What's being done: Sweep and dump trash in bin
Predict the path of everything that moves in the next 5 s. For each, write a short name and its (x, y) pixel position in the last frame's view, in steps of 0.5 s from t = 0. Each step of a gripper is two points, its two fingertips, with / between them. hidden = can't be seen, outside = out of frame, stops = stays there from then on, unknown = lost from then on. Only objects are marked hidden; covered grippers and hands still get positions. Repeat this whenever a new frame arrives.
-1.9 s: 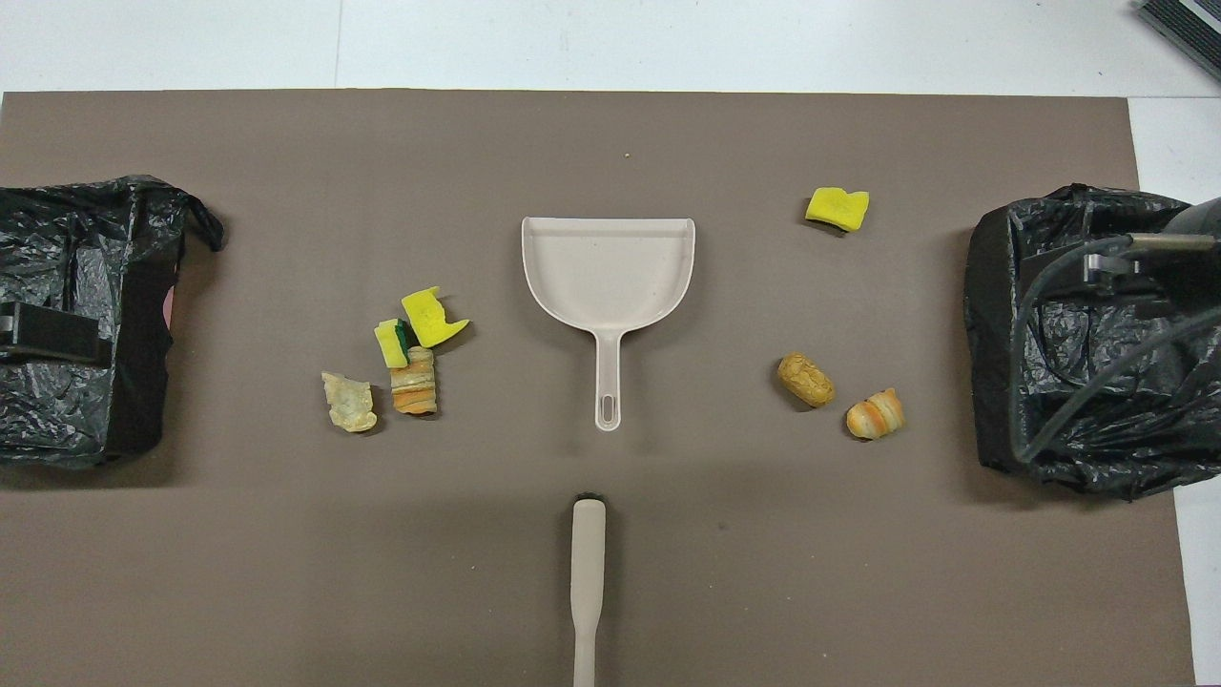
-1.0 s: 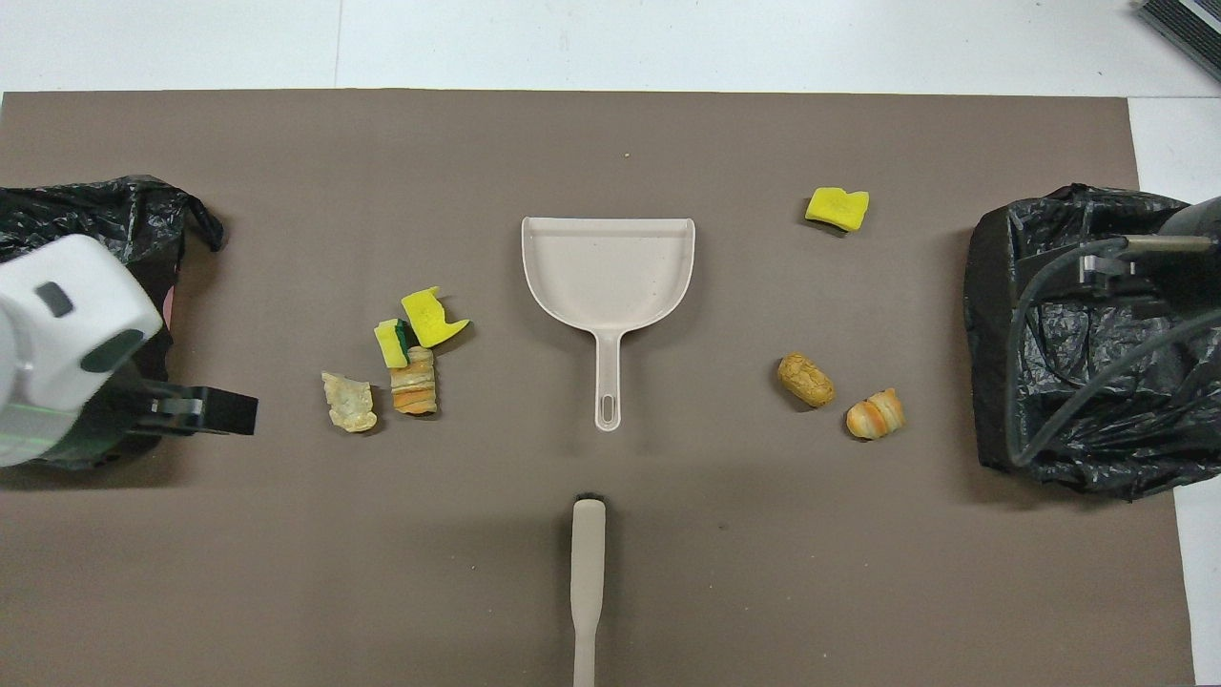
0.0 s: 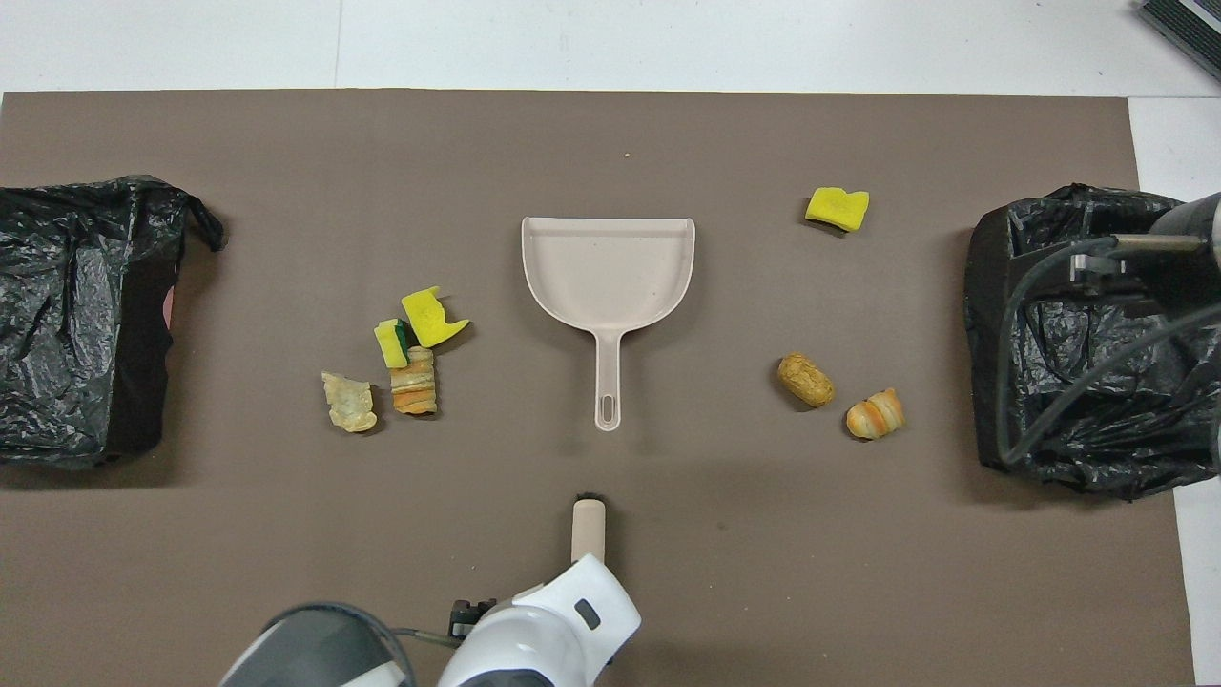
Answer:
beige hand brush: (588, 614) (588, 614) (588, 614) (587, 616) (553, 614) (443, 584) (329, 530) (271, 437) (299, 448) (337, 449) (385, 434)
small yellow-green sponge scrap: (395, 342) (395, 342) (395, 342) (395, 342) (395, 342) (395, 342) (395, 342) (395, 342) (395, 342) (403, 342) (436, 340)
striped croissant piece: (414, 382) (414, 382) (414, 382) (414, 382) (414, 382) (414, 382) (414, 382) (414, 382) (414, 382) (426, 379) (464, 368)
croissant piece with pale underside: (349, 401) (349, 401) (349, 401) (349, 401) (349, 401) (349, 401) (349, 401) (349, 401) (349, 401) (370, 395) (421, 381)
robot's left gripper: (581, 618)/(496, 608) (621, 665)/(545, 657) (621, 674)/(548, 665) (607, 667)/(557, 661) (570, 661)/(549, 659) (454, 630)/(430, 630) (343, 572)/(318, 575) (291, 476)/(267, 482) (304, 478)/(283, 487) (356, 482)/(336, 489) (415, 464)/(395, 468)
robot's right gripper: (1120, 303)/(1008, 294) (984, 279)/(881, 270) (814, 294)/(724, 287) (759, 296)/(673, 293) (686, 315)/(613, 318) (642, 348)/(585, 352) (632, 350)/(604, 352) (625, 351)/(601, 355) (656, 313)/(637, 330) (689, 295)/(680, 318) (692, 293)/(691, 317)

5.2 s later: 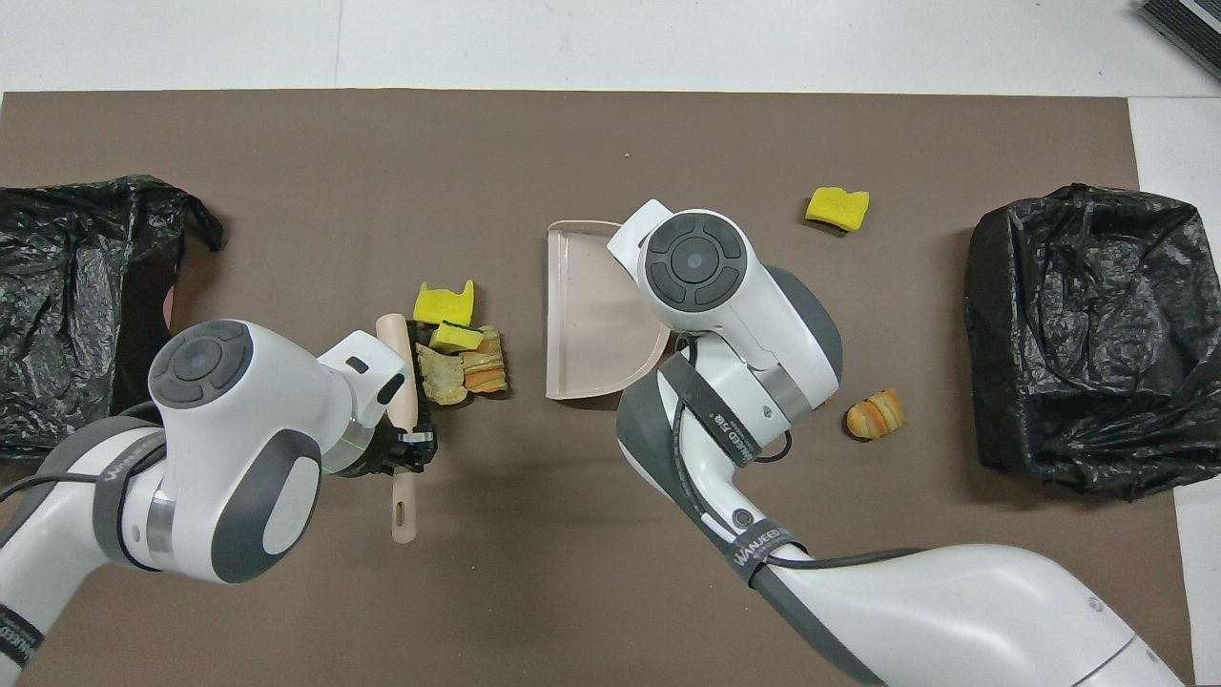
beige hand brush: (401, 426) (398, 422) (440, 430) (516, 418) (515, 386) (429, 354) (466, 382) (510, 404) (539, 410) (546, 413) (498, 386)
large yellow sponge scrap: (445, 303) (446, 302) (455, 301) (475, 300) (477, 302) (482, 303) (503, 308) (537, 321) (569, 327) (577, 322) (539, 330)
small yellow-green sponge scrap: (456, 338) (456, 338) (478, 333) (534, 319) (554, 310) (542, 304) (542, 306) (568, 311) (602, 312) stops
striped croissant piece: (483, 363) (484, 363) (503, 361) (540, 359) hidden (553, 355) (555, 356) (595, 353) (636, 344) stops
croissant piece with pale underside: (441, 376) (440, 377) (468, 371) (519, 357) hidden (527, 354) (527, 356) (558, 363) (594, 368) stops
robot's left gripper: (414, 459)/(393, 462) (385, 445)/(364, 449) (442, 470)/(422, 474) (545, 451)/(525, 455) (547, 430)/(527, 432) (429, 393)/(408, 394) (456, 417)/(437, 417) (529, 447)/(510, 449) (543, 438)/(524, 440) (563, 461)/(542, 462) (517, 416)/(496, 419)

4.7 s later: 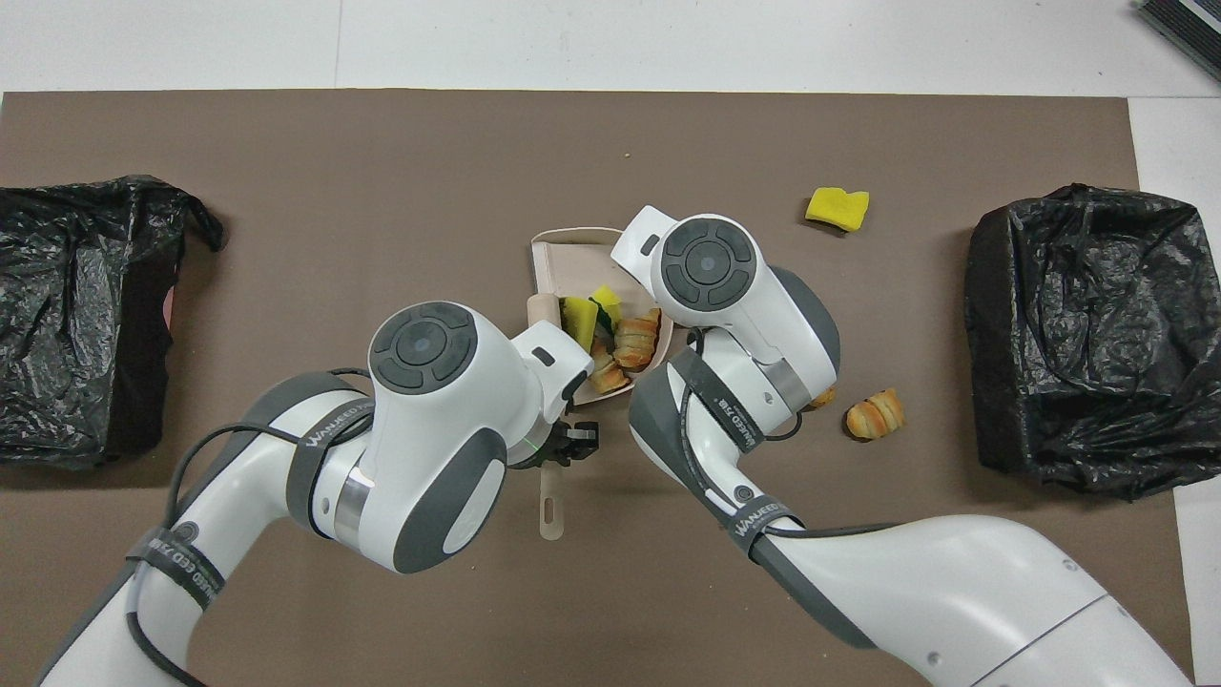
beige hand brush: (547, 414) (469, 368) (404, 386) (478, 429) (534, 445) (540, 428) (547, 435) (555, 439) (572, 460) (579, 492) (565, 504)
large yellow sponge scrap: (578, 321) (516, 335) (508, 336) (522, 339) (538, 337) (555, 321) (571, 325) (581, 332) (586, 337) (601, 359) (611, 372)
striped croissant piece: (635, 340) (635, 340) (635, 340) (634, 344) (635, 345) (638, 347) (639, 347) (651, 343) (656, 342) stops
robot's left gripper: (563, 454)/(542, 455) (489, 409)/(467, 413) (419, 426)/(397, 430) (485, 461)/(466, 464) (557, 491)/(537, 493) (550, 450)/(530, 451) (551, 479)/(530, 477) (557, 477)/(537, 475) (578, 496)/(559, 492) (572, 545)/(553, 540) (565, 547)/(544, 541)

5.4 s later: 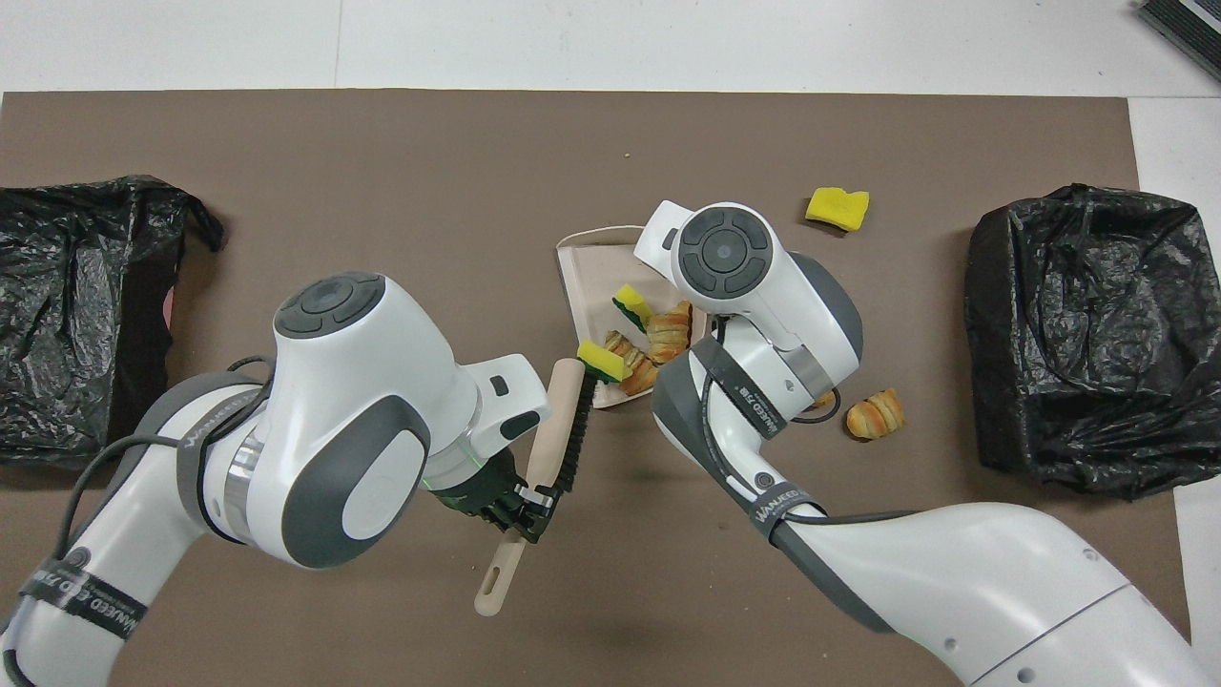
beige dustpan: (653, 313) (660, 311) (655, 313) (634, 322) (638, 320) (639, 319) (642, 317) (652, 312) (672, 302) (733, 267) (871, 260)
beige hand brush: (538, 485) (544, 423) (499, 387) (486, 504) (521, 517) (556, 454) (569, 408) (562, 435) (557, 476) (565, 543) (571, 565)
large yellow sponge scrap: (603, 361) (586, 363) (557, 381) (534, 385) (539, 378) (560, 345) (591, 307) (598, 307) (617, 295) (676, 258) (810, 249)
small yellow-green sponge scrap: (632, 305) (639, 303) (634, 306) (613, 316) (615, 314) (618, 312) (624, 307) (633, 301) (653, 291) (719, 257) (858, 252)
striped croissant piece: (670, 334) (677, 330) (672, 333) (651, 345) (653, 343) (654, 342) (656, 340) (665, 333) (684, 325) (746, 300) (879, 301)
croissant piece with pale underside: (630, 363) (637, 363) (634, 365) (612, 374) (613, 372) (615, 370) (618, 369) (625, 364) (642, 355) (698, 326) (826, 324)
robot's left gripper: (533, 528)/(512, 523) (555, 459)/(534, 457) (487, 402)/(466, 405) (506, 545)/(485, 554) (538, 549)/(518, 557) (588, 476)/(569, 483) (587, 431)/(568, 436) (578, 453)/(558, 457) (584, 523)/(562, 526) (583, 610)/(562, 612) (592, 613)/(571, 614)
robot's right gripper: (720, 270)/(726, 292) (729, 266)/(735, 289) (719, 268)/(726, 290) (700, 277)/(707, 299) (704, 278)/(709, 300) (705, 277)/(711, 300) (708, 276)/(714, 298) (719, 272)/(724, 294) (722, 272)/(726, 295) (792, 241)/(794, 266) (953, 225)/(953, 253)

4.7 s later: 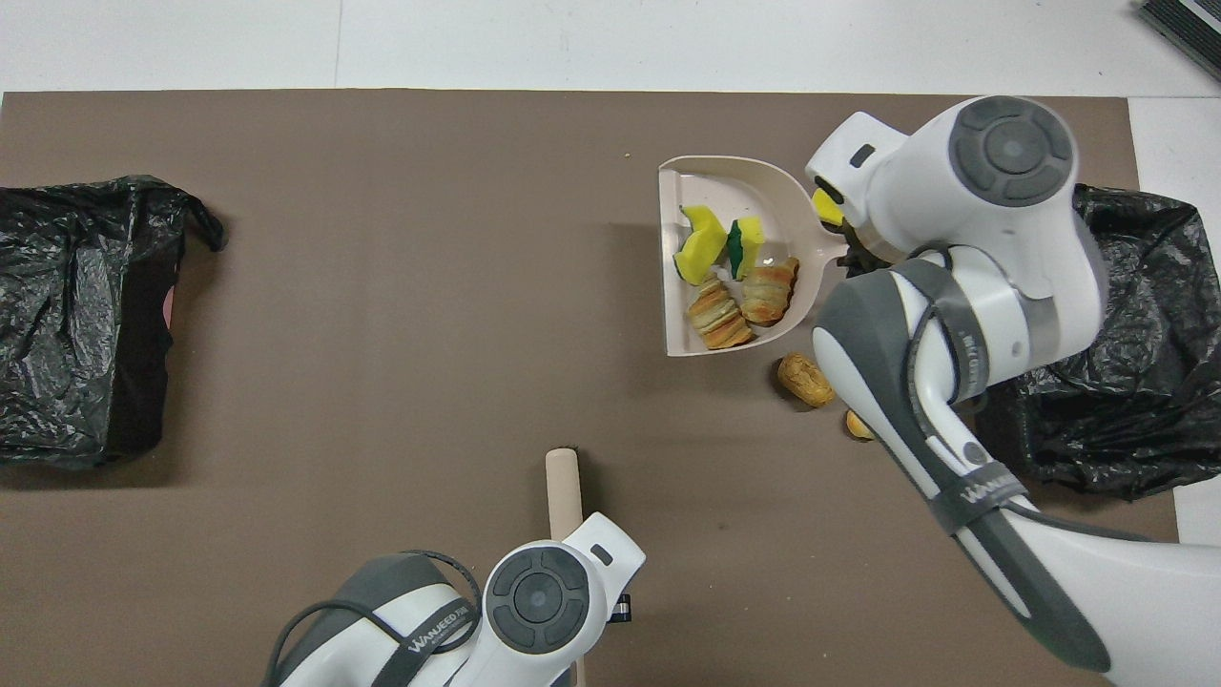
beige dustpan: (756, 254) (939, 264) (1109, 283) (1188, 323) (1202, 335) (1173, 313) (1188, 315) (1207, 305) (1143, 276) (966, 216) (816, 169)
large yellow sponge scrap: (698, 244) (877, 252) (1045, 267) (1133, 304) (1142, 319) (1085, 298) (1084, 298) (1087, 298) hidden hidden (1087, 298)
small yellow-green sponge scrap: (744, 244) (927, 256) (1100, 276) (1191, 317) (1195, 329) (1131, 308) (1113, 318) (1120, 324) hidden hidden (1116, 328)
striped croissant piece: (769, 290) (944, 308) (1110, 334) (1195, 372) (1198, 377) (1134, 353) (1120, 366) (1133, 372) hidden hidden (1131, 372)
croissant piece with pale underside: (719, 315) (889, 329) (1049, 350) (1140, 385) (1153, 393) (1080, 372) (1066, 376) (1066, 376) (1066, 376) hidden (1066, 376)
robot's left gripper: (581, 609)/(560, 611) (596, 610)/(576, 611) (583, 597)/(563, 598) (577, 569)/(544, 573) (527, 467)/(453, 484) (389, 417)/(311, 432) (273, 391)/(184, 399) (214, 377)/(110, 384) (167, 369)/(52, 379) (166, 370)/(51, 380) (147, 372)/(32, 384)
robot's right gripper: (845, 232)/(846, 258) (1032, 226)/(1031, 255) outside/(1217, 319) outside outside outside outside outside outside (1089, 244)/(1068, 272) (886, 241)/(860, 256)

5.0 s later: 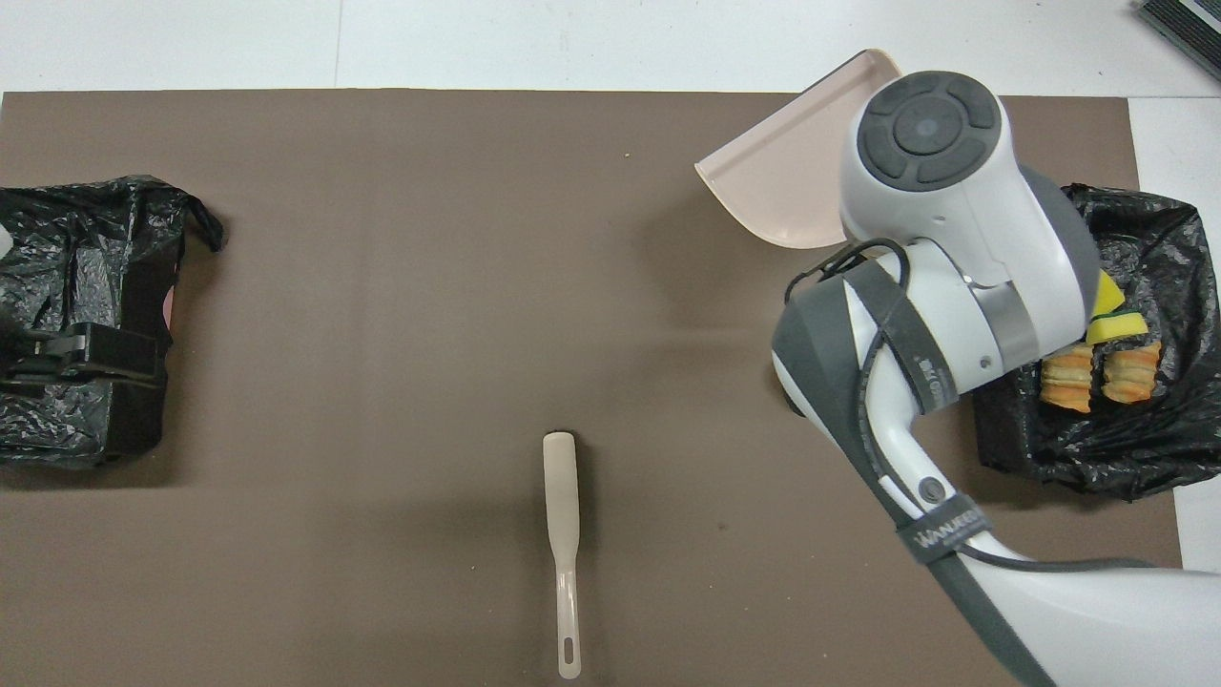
beige dustpan: (820, 168) (684, 206) (590, 243) (557, 265) (551, 270) (553, 279) stops
robot's left gripper: (148, 372)/(33, 384) (123, 369)/(7, 386) stops
robot's right gripper: (892, 241)/(866, 257) (703, 273)/(677, 277) (599, 310)/(574, 312) (574, 323)/(550, 324) (566, 325)/(542, 326) (566, 325)/(543, 326) (574, 318)/(534, 320) (599, 291)/(522, 291) (650, 285)/(563, 277) (631, 373)/(545, 372) (646, 507)/(565, 510)

